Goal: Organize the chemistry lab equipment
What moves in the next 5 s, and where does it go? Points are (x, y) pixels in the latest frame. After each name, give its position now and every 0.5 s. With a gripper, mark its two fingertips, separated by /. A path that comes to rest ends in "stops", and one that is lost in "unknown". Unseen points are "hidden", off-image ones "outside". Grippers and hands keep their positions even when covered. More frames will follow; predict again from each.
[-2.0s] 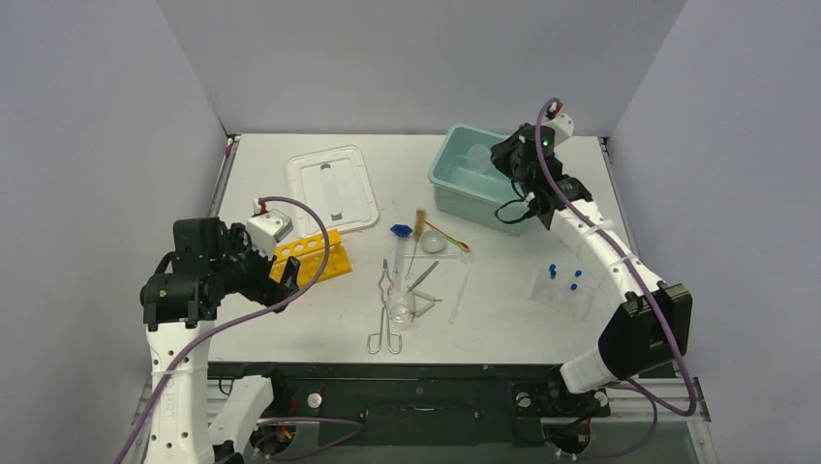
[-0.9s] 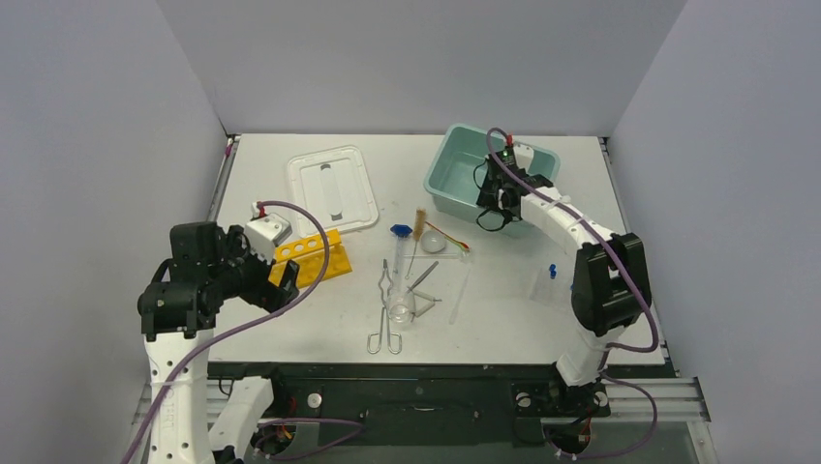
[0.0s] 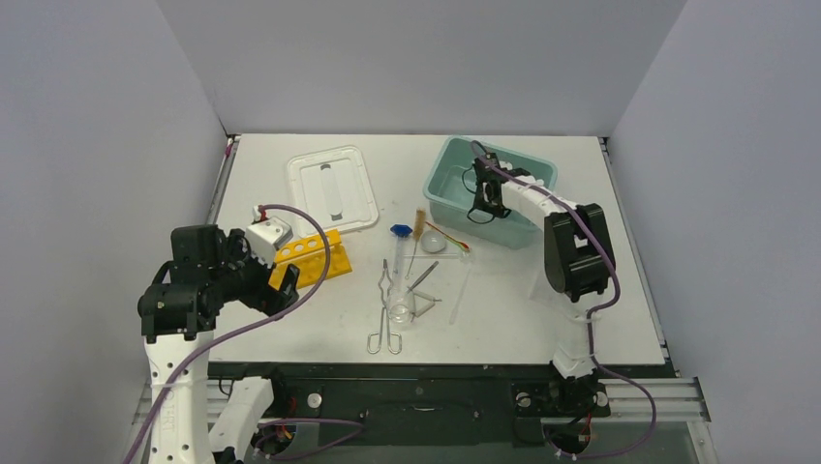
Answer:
metal crucible tongs: (385, 310) (385, 310) (385, 310) (385, 310) (385, 310) (384, 310) (374, 306) (357, 281) (366, 254) (409, 209) (488, 171)
robot's right gripper: (476, 223)/(481, 225) (472, 208)/(485, 211) (397, 225)/(409, 224) (369, 276)/(381, 274) (375, 270)/(388, 268) (378, 267)/(379, 266) (373, 261)/(374, 261) (367, 228)/(368, 228) (379, 203)/(380, 203) (429, 159)/(430, 160) (542, 145)/(542, 146)

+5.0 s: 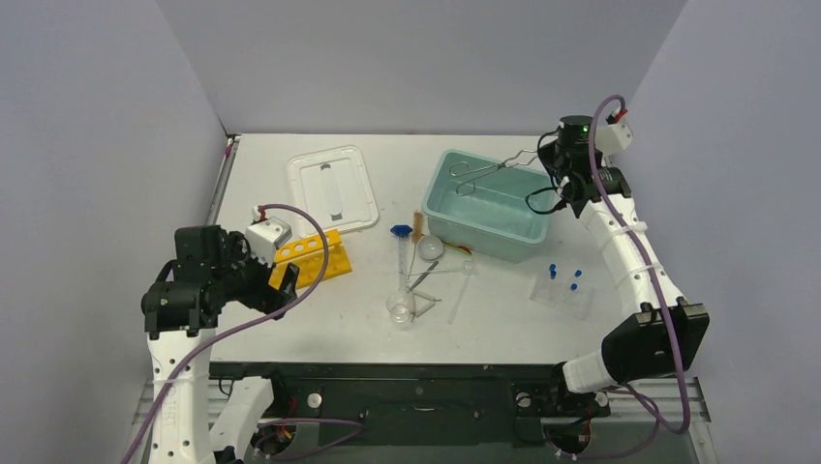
metal crucible tongs: (490, 170) (487, 183) (481, 193) (482, 207) stops
graduated cylinder with blue base: (402, 254) (402, 254) (402, 254) (402, 254) (402, 254) (402, 254) (402, 254) (402, 254) (402, 254) (401, 252) (403, 212)
robot's right gripper: (543, 148)/(544, 149) (545, 174)/(545, 174) (519, 186)/(519, 187) (512, 183)/(515, 194) (492, 201)/(496, 205) (491, 217)/(497, 220) (451, 180)/(473, 186) (385, 251)/(406, 248) (386, 264)/(401, 262) (390, 262)/(394, 261) (398, 222)/(402, 221)

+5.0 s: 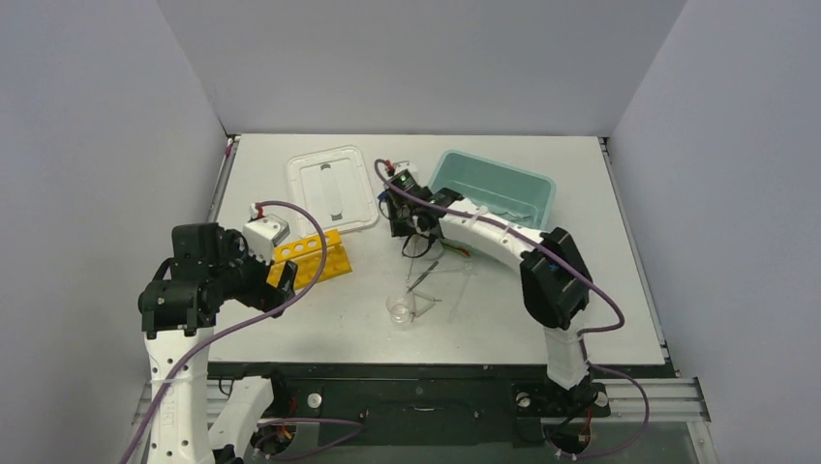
graduated cylinder with blue base: (399, 215) (482, 153) (485, 187) hidden hidden (472, 213) stops
robot's right gripper: (393, 228)/(397, 228) (469, 175)/(474, 174) (480, 214)/(484, 212) (477, 221)/(480, 218) (480, 209)/(484, 206) (477, 182)/(492, 176) (416, 193)/(447, 184) (399, 233)/(435, 236) (401, 252)/(424, 252) (401, 256)/(416, 256) (401, 261)/(409, 261)

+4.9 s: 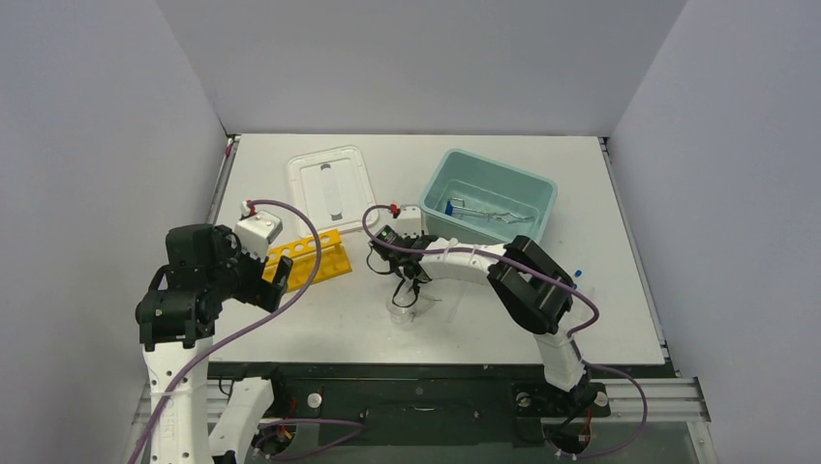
test tube brush: hidden (391, 238) (389, 220) (393, 164) hidden hidden (494, 208) stops
robot's right gripper: (401, 261)/(409, 261) (394, 262)/(394, 262) (391, 243)/(391, 243) (413, 187)/(413, 187) (492, 210)/(492, 210) (490, 214)/(509, 205) (459, 234)/(493, 238) (444, 231)/(474, 244) (439, 246)/(466, 263) (417, 267)/(444, 282) (425, 255)/(443, 269)

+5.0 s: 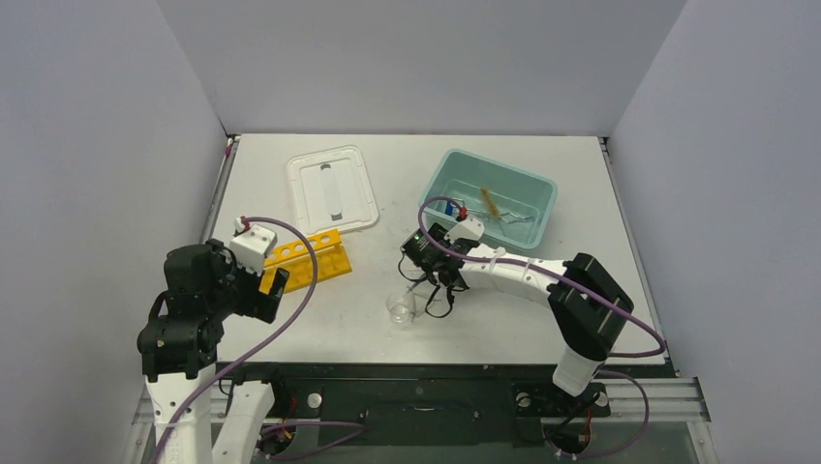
clear plastic pipette: (460, 291) (460, 291) (462, 291) (468, 292) (483, 296) stops
metal tweezers: (423, 276) (423, 276) (425, 277) (429, 283) (434, 290) stops
clay triangle: (422, 302) (422, 302) (424, 306) (428, 311) (434, 319) stops
robot's right gripper: (425, 254)/(443, 269) (433, 260)/(444, 270) (437, 267)/(447, 276) (441, 271)/(443, 272) (440, 267)/(441, 268) (428, 267)/(429, 267) (428, 225)/(428, 225) (487, 165)/(488, 165) (492, 201)/(493, 201) (482, 220)/(482, 220) (477, 216)/(479, 215)

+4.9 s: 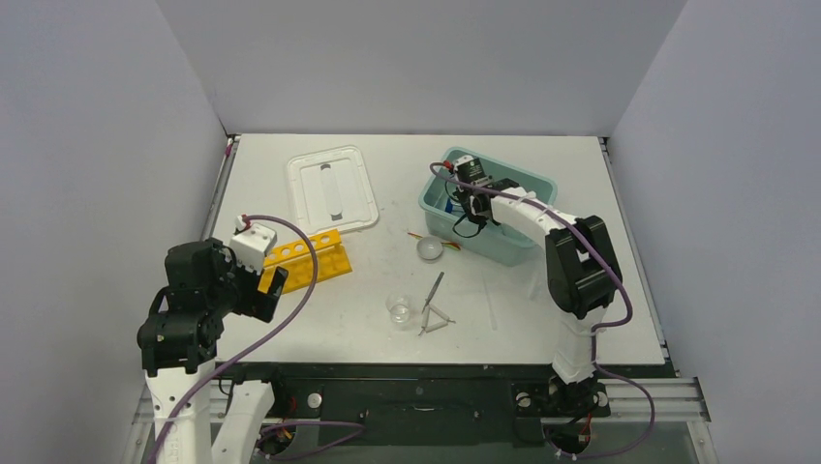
small glass flask: (402, 310) (402, 310) (402, 310) (402, 310) (402, 310) (404, 310) (405, 309) (430, 281) (463, 242) (491, 209) hidden
robot's left gripper: (237, 275)/(277, 293) (238, 277)/(279, 294) (246, 282)/(285, 301) (252, 281)/(290, 302) stops
robot's right gripper: (478, 216)/(479, 216) (477, 217)/(480, 216) (458, 188)/(486, 183) (431, 232)/(467, 230) (403, 283)/(423, 278) (397, 299)/(411, 295) (402, 306)/(402, 306) (438, 218)/(439, 218) (494, 183)/(495, 183) (497, 198)/(499, 199) (489, 199)/(506, 205)

